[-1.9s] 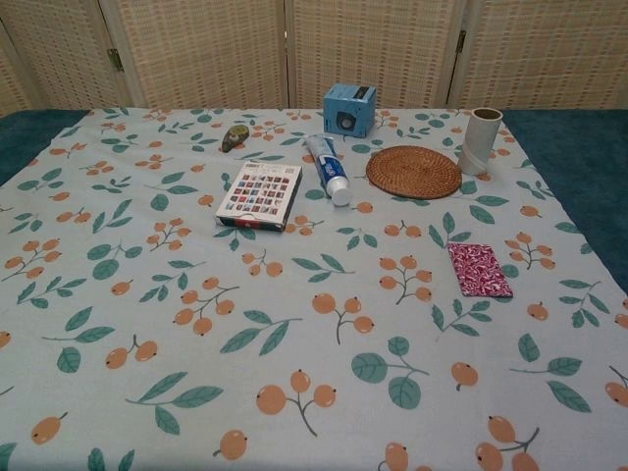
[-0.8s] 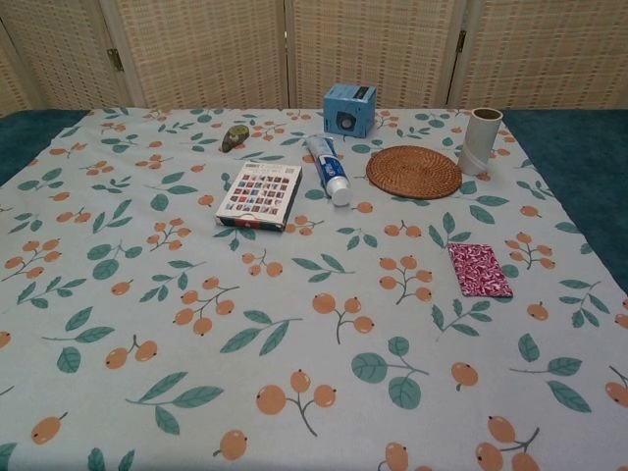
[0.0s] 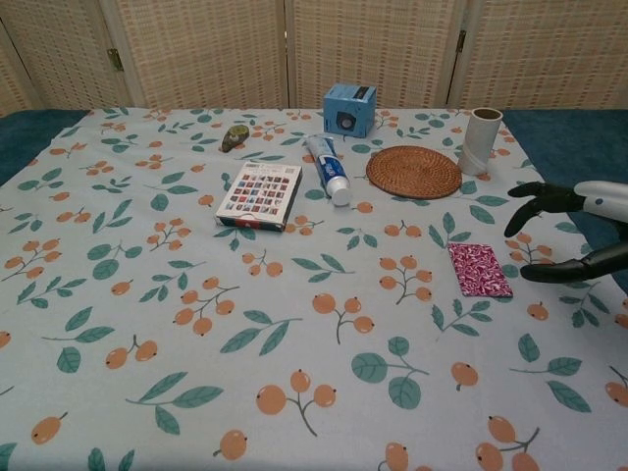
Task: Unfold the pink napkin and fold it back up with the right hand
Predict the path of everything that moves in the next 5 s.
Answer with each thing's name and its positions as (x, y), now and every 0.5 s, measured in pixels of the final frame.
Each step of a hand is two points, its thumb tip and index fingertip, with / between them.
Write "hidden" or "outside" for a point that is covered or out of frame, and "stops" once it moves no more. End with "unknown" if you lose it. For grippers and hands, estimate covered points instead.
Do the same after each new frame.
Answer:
pink patterned napkin piece: (480, 270) (480, 270) (481, 270) (490, 270) (524, 271) (563, 274) (570, 275) stops
pink patterned napkin piece: (480, 270) (480, 270) (480, 270) (488, 270) (510, 271) (511, 271) (511, 271) (511, 271) (511, 271) (506, 264) (498, 247)
right robot hand: (522, 272)/(506, 235) (469, 296)/(463, 258) (464, 303)/(459, 266) (474, 307)/(469, 270) (509, 308)/(503, 270) (544, 310)/(537, 273) (539, 307)/(529, 265) (550, 343)/(533, 292) (535, 353)/(518, 301) (521, 334)/(513, 292) (510, 313)/(503, 270)

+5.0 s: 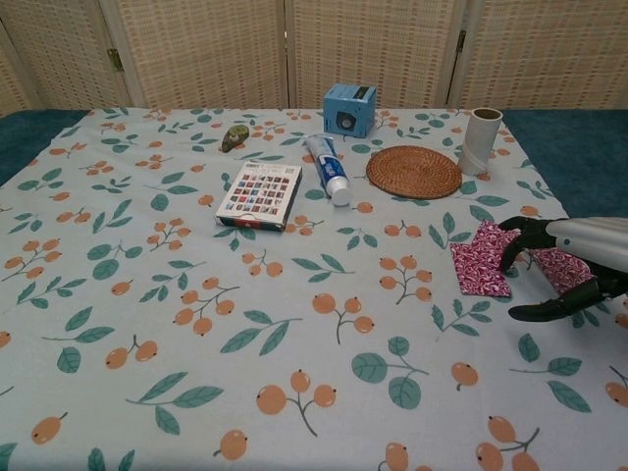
pink patterned napkin piece: (498, 247) (496, 246) (498, 237) (497, 234) (496, 233) (492, 222) stops
right robot hand: (510, 313)/(503, 270) (496, 312)/(489, 271) (507, 299)/(503, 260) (507, 292)/(504, 255) (505, 290)/(504, 258) (502, 278)/(502, 245) (513, 269)/(511, 234) (501, 275)/(496, 229) (502, 290)/(478, 226) (492, 297)/(466, 230) (483, 299)/(463, 239)

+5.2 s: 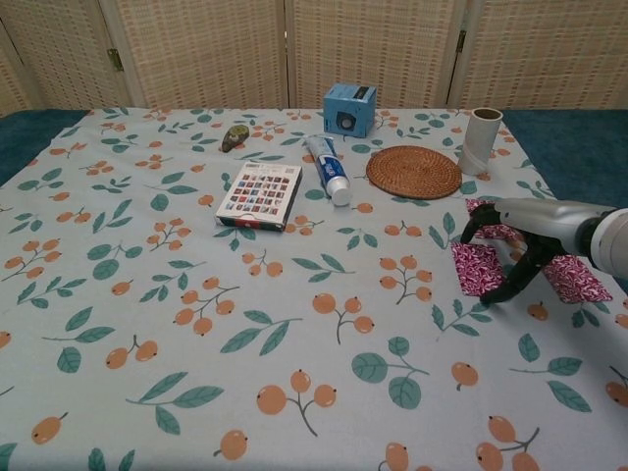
pink patterned napkin piece: (480, 270) (493, 264) (538, 252) (562, 263) (564, 267) (568, 267) (571, 266) (573, 267) (573, 273) stops
right robot hand: (481, 299)/(463, 242) (498, 292)/(478, 237) (550, 279)/(524, 226) (576, 289)/(544, 237) (578, 293)/(543, 242) (585, 292)/(548, 240) (589, 292)/(551, 239) (591, 294)/(549, 238) (584, 292)/(542, 231) (560, 271)/(526, 213) (518, 241)/(500, 189)

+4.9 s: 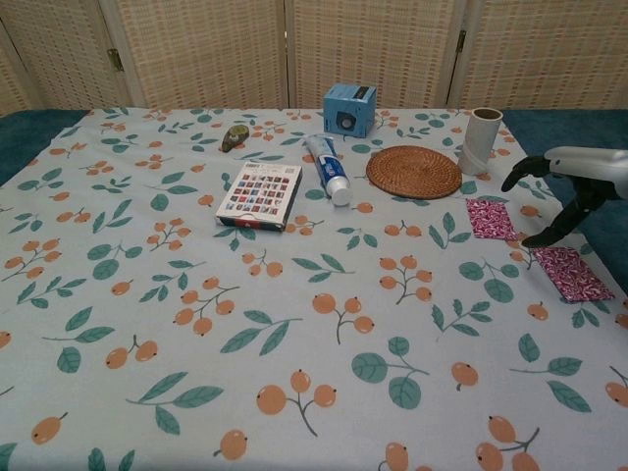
pink patterned napkin piece: (491, 219) (491, 219) (491, 219) (491, 218) (493, 217) (510, 216) (547, 235) (569, 260) (569, 263) (574, 268) (573, 273)
right robot hand: (523, 243)/(503, 190) (496, 230)/(486, 184) (489, 237)/(479, 191) (485, 239)/(477, 195) (487, 237)/(481, 197) (512, 236)/(498, 198) (559, 258)/(529, 213) (585, 286)/(547, 235) (584, 290)/(546, 236) (587, 292)/(549, 235) (603, 262)/(570, 200)

